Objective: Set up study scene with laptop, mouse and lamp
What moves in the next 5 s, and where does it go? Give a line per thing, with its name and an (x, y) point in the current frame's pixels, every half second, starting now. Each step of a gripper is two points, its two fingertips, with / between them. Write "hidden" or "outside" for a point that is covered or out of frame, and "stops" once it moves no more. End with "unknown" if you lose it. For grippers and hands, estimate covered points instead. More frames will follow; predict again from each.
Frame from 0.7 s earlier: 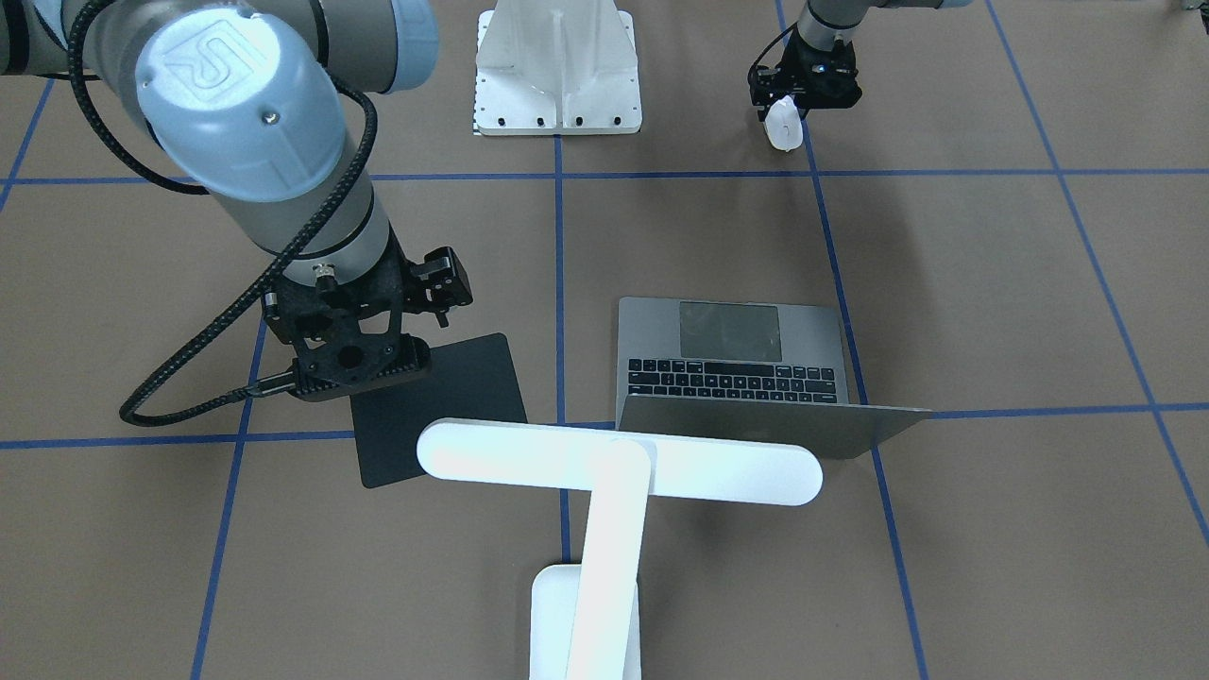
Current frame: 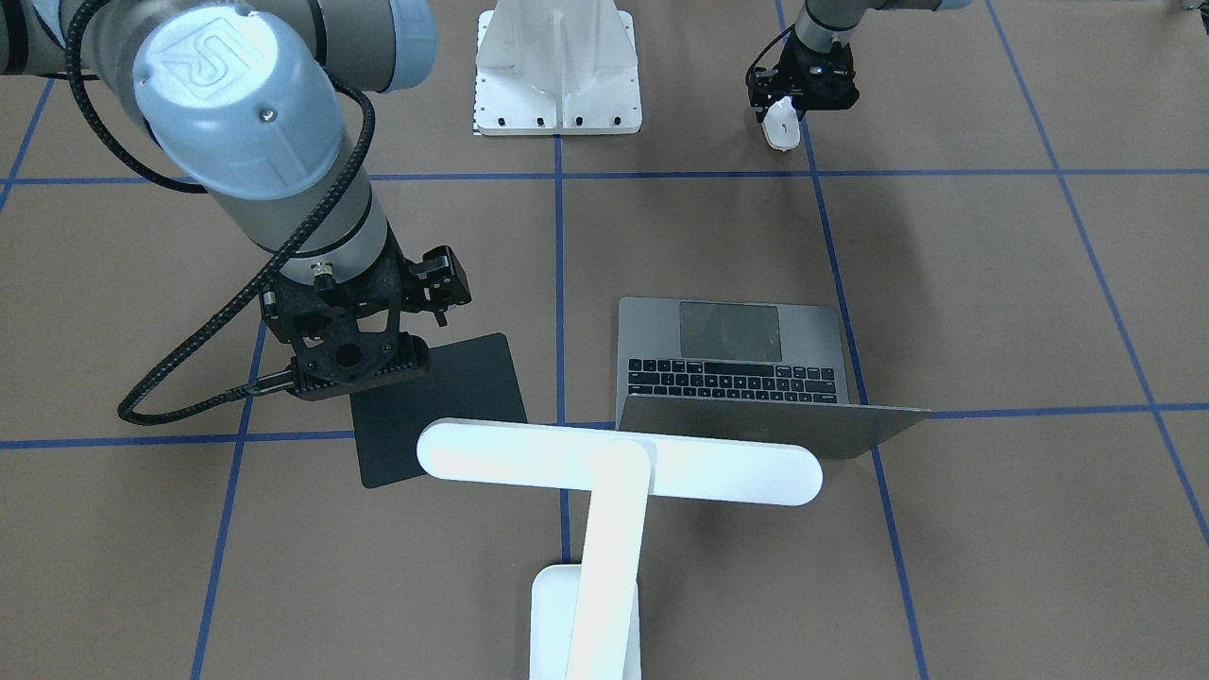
white computer mouse: (780, 125) (783, 129) (780, 137) (720, 184) (659, 231) (597, 278) (537, 319) (508, 343) (489, 361) (475, 375) (472, 379)
robot's left gripper: (795, 118)/(762, 118) (793, 115)/(759, 115) (796, 139)/(760, 137) (731, 184)/(690, 182) (695, 228)/(652, 226) (623, 272)/(578, 270) (556, 311)/(509, 309) (527, 347)/(481, 344) (503, 360)/(456, 358) (505, 361)/(445, 358) (567, 326)/(493, 318)
robot's right gripper: (437, 318)/(341, 339) (436, 318)/(340, 340) (426, 315)/(330, 337) (398, 317)/(302, 339) (385, 319)/(288, 341) (342, 333)/(240, 356) (310, 345)/(204, 366) (231, 360)/(122, 381) (131, 366)/(18, 395) (81, 352)/outside outside

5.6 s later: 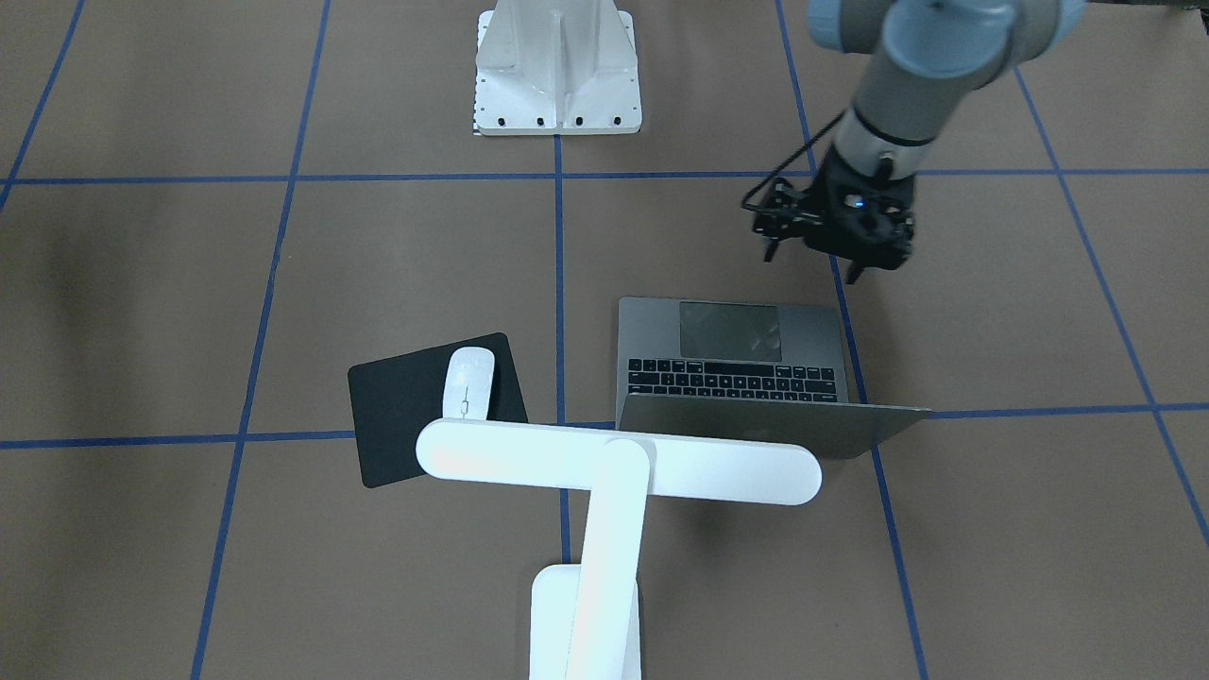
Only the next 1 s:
robot's left gripper: (842, 279)/(768, 258) outside/(1132, 294) outside

